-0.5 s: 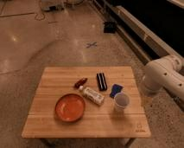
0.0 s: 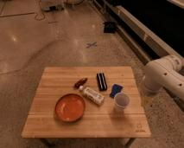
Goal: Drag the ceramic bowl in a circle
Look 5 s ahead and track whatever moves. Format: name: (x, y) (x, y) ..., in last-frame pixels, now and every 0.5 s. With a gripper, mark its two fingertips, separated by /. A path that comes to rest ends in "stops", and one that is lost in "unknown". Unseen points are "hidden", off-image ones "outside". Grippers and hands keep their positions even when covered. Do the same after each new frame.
robot's right gripper: (141, 105)/(137, 88) (141, 105)/(137, 88) (141, 105)/(137, 88) (140, 102)/(137, 91) (139, 103)/(136, 92) (138, 104)/(135, 92) (138, 104)/(136, 92) stops

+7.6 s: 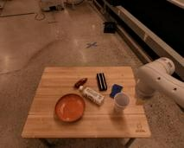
orange ceramic bowl: (70, 108) (70, 108) (70, 108) (70, 108) (70, 108) (70, 108) (71, 108) (72, 109) (73, 110) (74, 110) (75, 110)
robot's right gripper: (137, 105)/(134, 93) (135, 110)/(129, 90) (115, 114)/(105, 93) (92, 119)/(80, 101) (81, 129)/(67, 114) (78, 127)/(68, 118) (82, 124)/(75, 117) (85, 123)/(78, 117) (87, 119)/(80, 113) (88, 118)/(81, 112) (91, 119)/(84, 113)

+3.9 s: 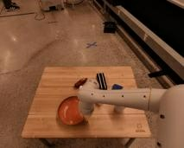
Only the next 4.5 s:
orange ceramic bowl: (72, 110) (73, 110) (75, 110) (77, 110) (79, 110) (80, 110) (81, 109) (83, 110) (83, 110) (84, 113)
robot's right gripper: (86, 119)/(79, 113) (87, 119)/(80, 113) (90, 120)/(83, 114) (93, 119)/(86, 113) (94, 115)/(86, 109) (97, 116)/(90, 110) (98, 118)/(90, 112) (97, 118)/(89, 112) (97, 122)/(89, 116) (97, 125)/(88, 119)

